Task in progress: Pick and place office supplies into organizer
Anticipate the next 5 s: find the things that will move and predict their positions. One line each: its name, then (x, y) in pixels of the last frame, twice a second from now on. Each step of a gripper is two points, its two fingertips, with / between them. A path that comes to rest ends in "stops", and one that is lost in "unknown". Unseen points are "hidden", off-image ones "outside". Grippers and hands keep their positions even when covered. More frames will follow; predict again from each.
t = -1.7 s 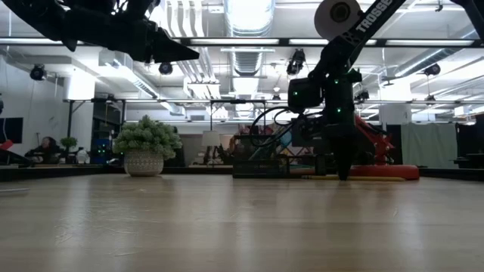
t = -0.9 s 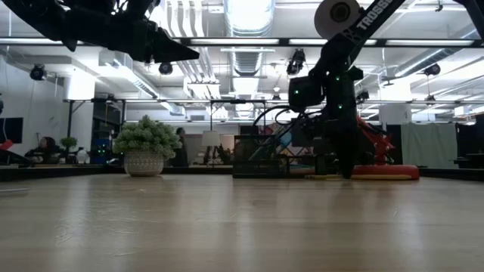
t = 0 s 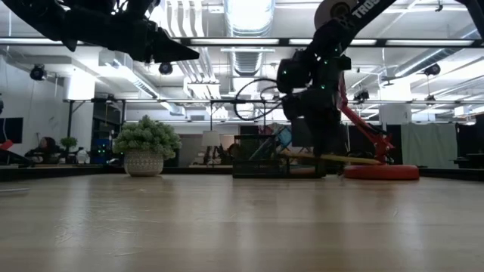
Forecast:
yellow pencil: (330, 157) (289, 133) (263, 117) (252, 108) (247, 102) (245, 102) (246, 110) (249, 124) (247, 147) stops
robot's right gripper: (321, 157)/(321, 157) (283, 129)/(283, 129) (257, 113)/(257, 113) (244, 102)/(244, 102) (242, 95)/(242, 95) (242, 96)/(242, 96) (241, 107)/(241, 107) (246, 116)/(246, 116) (247, 118)/(248, 119) (249, 117)/(250, 118) (262, 87)/(262, 89)

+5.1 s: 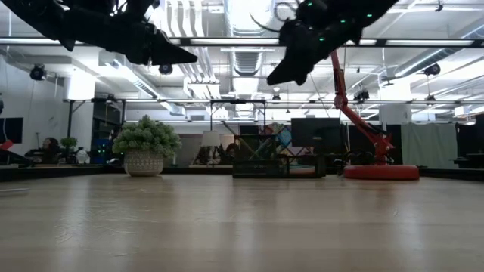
robot's left gripper: (197, 54)/(197, 54) (197, 56)/(197, 56) (197, 56)/(197, 56) (188, 55)/(188, 55) outside (107, 10)/outside outside outside outside outside outside
robot's right gripper: (267, 82)/(267, 84) (303, 75)/(303, 77) (336, 76)/(336, 77) (344, 76)/(344, 77) stops

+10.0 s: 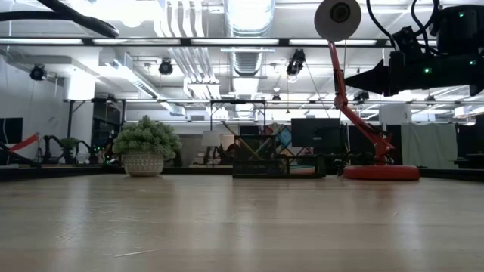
green-handled scissors: hidden hidden hidden hidden hidden hidden hidden (41, 84) (136, 35) (194, 26) (231, 23)
robot's left gripper: outside outside outside outside outside outside outside outside (108, 15)/(107, 15) (182, 8)/(181, 7) outside

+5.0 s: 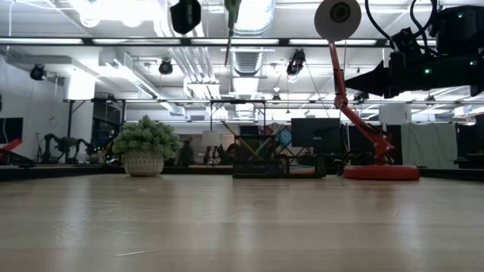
green-handled scissors: (231, 23) (251, 38) (260, 61) (269, 80) (262, 94) (256, 105) (252, 110) (252, 116) (259, 121) (264, 125) (266, 125)
robot's left gripper: outside (256, 4)/(256, 4) (263, 41)/(263, 40) (279, 56)/(279, 55) (271, 70)/(271, 69) (268, 78)/(268, 78) (263, 87)/(263, 86) (263, 87)/(264, 86) (272, 100)/(272, 98) (271, 103)/(273, 95) (268, 95)/(270, 82)

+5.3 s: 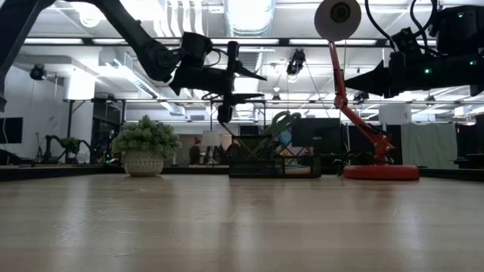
green-handled scissors: (272, 135) (272, 135) (272, 135) (272, 135) (272, 135) (272, 135) (272, 135) (272, 135) (272, 133) (272, 122) (272, 111)
robot's left gripper: (265, 92)/(267, 79) (264, 90)/(265, 77) (267, 56)/(267, 44) (280, 28)/(283, 26) (279, 61)/(281, 67) (282, 92)/(282, 102) (279, 102)/(280, 112) (277, 113)/(279, 124) (276, 113)/(278, 121) (280, 111)/(280, 112) (279, 89)/(279, 90)

